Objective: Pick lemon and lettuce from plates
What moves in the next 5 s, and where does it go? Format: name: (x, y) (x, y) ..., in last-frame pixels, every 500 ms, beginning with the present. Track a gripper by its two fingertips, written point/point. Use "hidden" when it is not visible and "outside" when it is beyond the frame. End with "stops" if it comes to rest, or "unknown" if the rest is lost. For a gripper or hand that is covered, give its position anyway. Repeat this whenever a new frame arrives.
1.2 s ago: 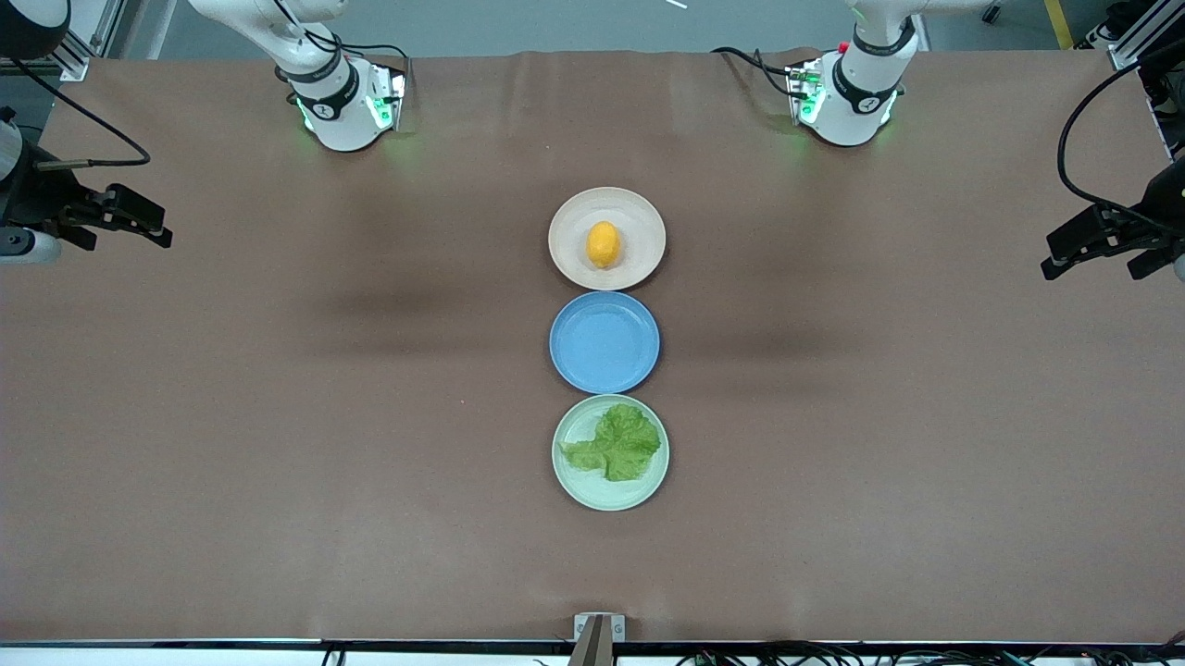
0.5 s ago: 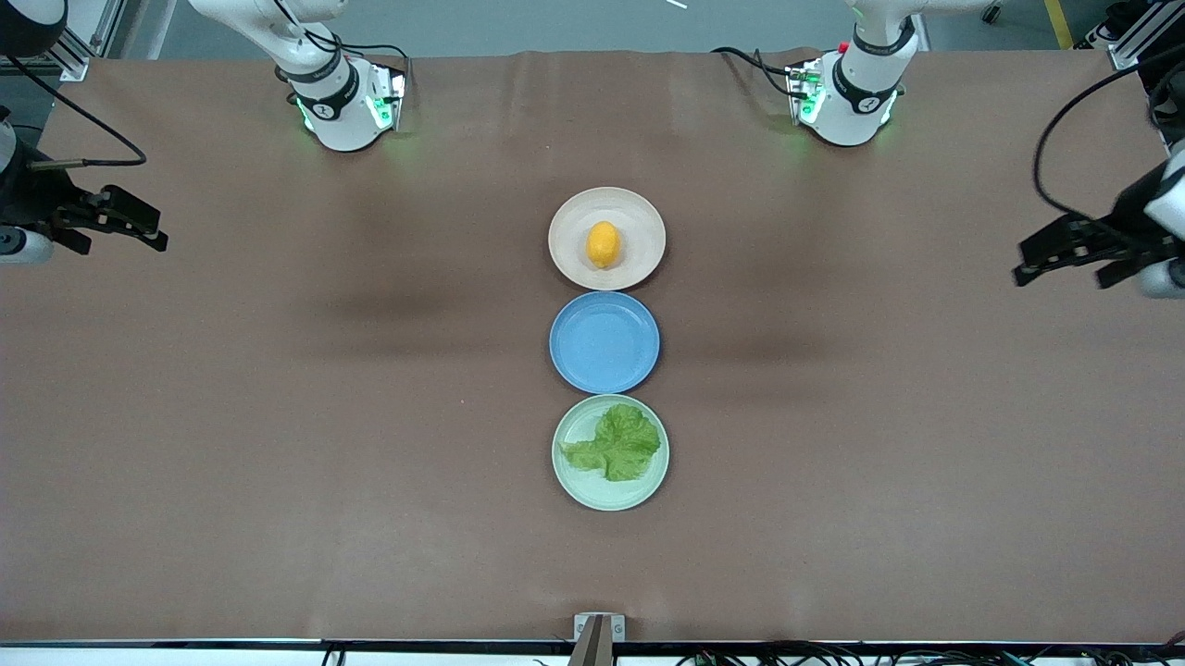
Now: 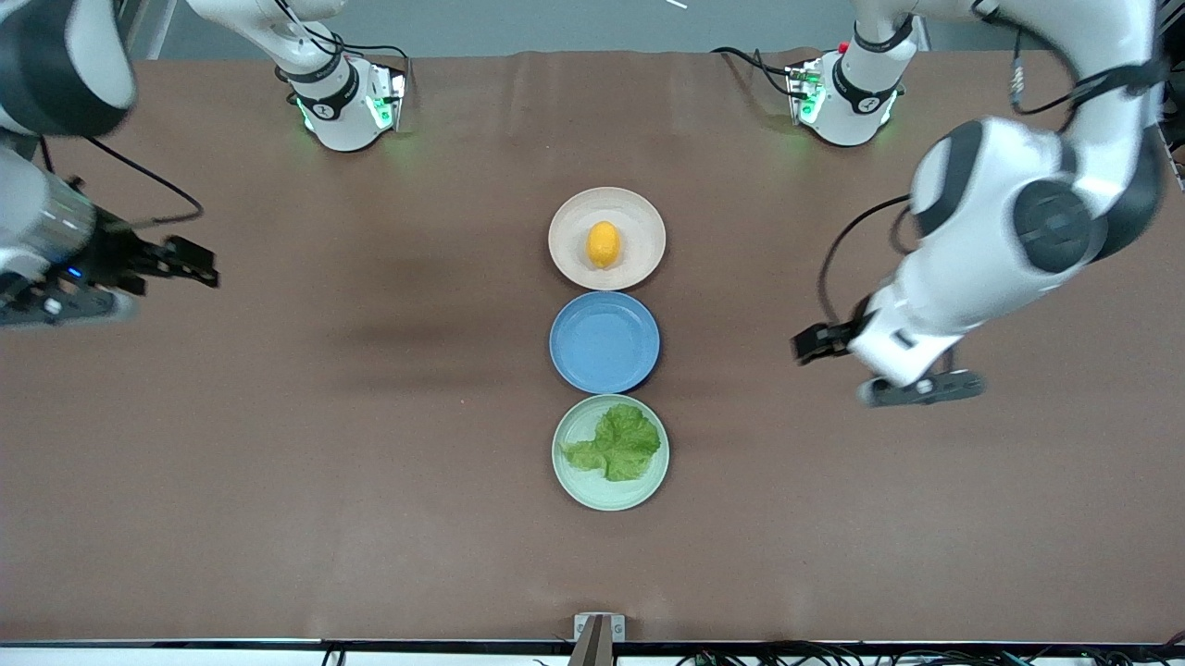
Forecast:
yellow lemon: (604, 244) (604, 244) (604, 244) (604, 244) (604, 244) (604, 244) (604, 244) (603, 245) (593, 256) (517, 285) (367, 349)
green lettuce leaf: (617, 444) (617, 444) (617, 444) (617, 444) (617, 444) (616, 446) (612, 452) (612, 449) (624, 459) (690, 417) (795, 362)
robot's left gripper: (805, 359)/(867, 354) (686, 426)/(738, 408) (621, 462)/(648, 423) (622, 460)/(636, 416) (622, 458)/(636, 415) (622, 456)/(634, 418) (624, 446)/(629, 432) (624, 444)/(624, 443) (628, 452)/(628, 450) (698, 406)/(699, 404) (805, 354)/(806, 354)
robot's right gripper: (144, 286)/(212, 279) (301, 274)/(366, 279) (489, 237)/(545, 246) (558, 239)/(605, 247) (572, 239)/(616, 252) (580, 235)/(624, 247) (586, 236)/(629, 246) (587, 238)/(627, 247) (586, 248)/(617, 256) (497, 277)/(533, 286) (353, 340)/(388, 347)

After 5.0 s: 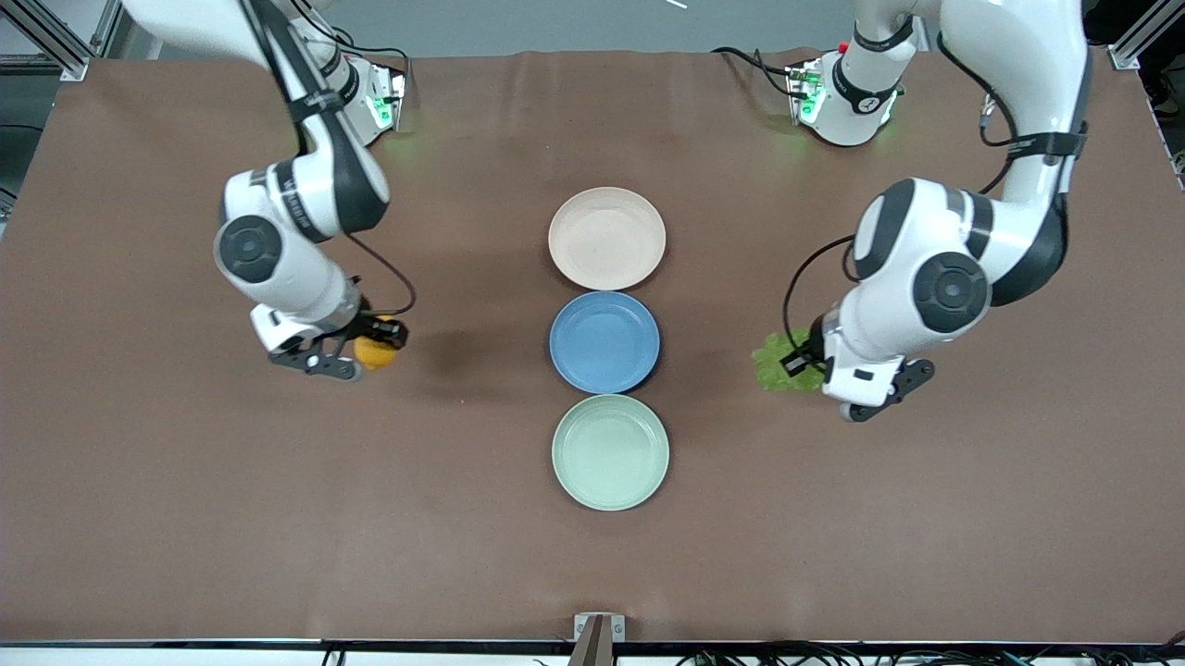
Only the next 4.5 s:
yellow lemon: (376, 346) (293, 375) (280, 383) stops
green lettuce leaf: (789, 363) (853, 363) (871, 382) stops
robot's left gripper: (798, 357)/(799, 356) (872, 358)/(873, 357) (880, 382)/(881, 382) (875, 386)/(886, 384) (899, 360)/(949, 352) (947, 317)/(1011, 309) (987, 318)/(1058, 310) (984, 290)/(1056, 285) (983, 271)/(1055, 267) (987, 271)/(1060, 267)
robot's right gripper: (361, 336)/(397, 343) (270, 373)/(304, 374) (263, 381)/(297, 381) (236, 383)/(285, 380) (173, 356)/(231, 352) (105, 341)/(176, 336) (104, 335)/(176, 329) (103, 323)/(171, 321) (99, 280)/(169, 277) (100, 248)/(171, 243)

